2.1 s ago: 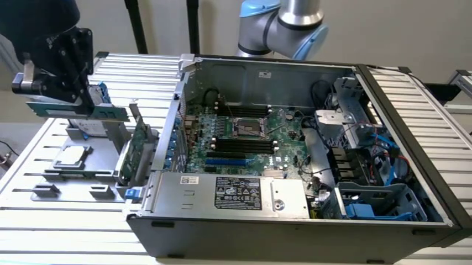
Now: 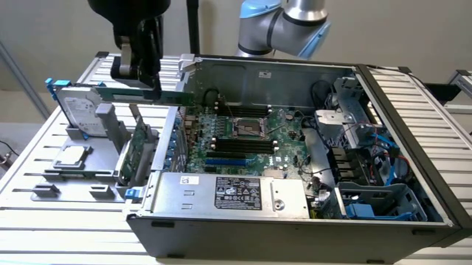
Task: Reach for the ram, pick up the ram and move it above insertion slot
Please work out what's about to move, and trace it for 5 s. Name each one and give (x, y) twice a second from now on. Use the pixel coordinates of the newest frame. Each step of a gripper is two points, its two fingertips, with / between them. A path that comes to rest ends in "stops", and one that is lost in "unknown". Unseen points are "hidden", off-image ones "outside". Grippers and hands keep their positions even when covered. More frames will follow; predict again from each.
green RAM stick: (143, 96) (161, 96) (178, 96) (191, 95) (202, 93) (211, 88) (218, 86) (226, 84) (234, 83) (240, 81) (244, 80)
gripper: (159, 94)/(158, 96) (175, 95)/(175, 96) (192, 95)/(192, 97) (206, 95)/(206, 96) (216, 91)/(216, 93) (224, 87)/(224, 88) (231, 83)/(231, 84) (239, 80)/(239, 81) (246, 80)/(246, 81) (251, 80)/(251, 81) (255, 79)/(255, 80)

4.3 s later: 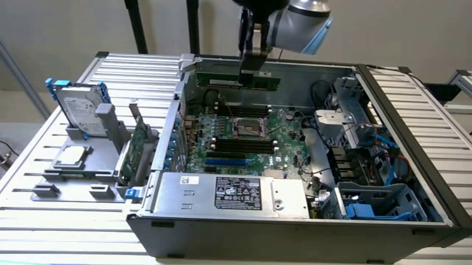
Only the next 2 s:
green RAM stick: (238, 82) (242, 81) (246, 81) (249, 81) (251, 82)
gripper: (249, 80)/(249, 81) (254, 79)/(254, 80) (257, 79)/(257, 80) (260, 80)/(260, 81) (262, 80)/(262, 81)

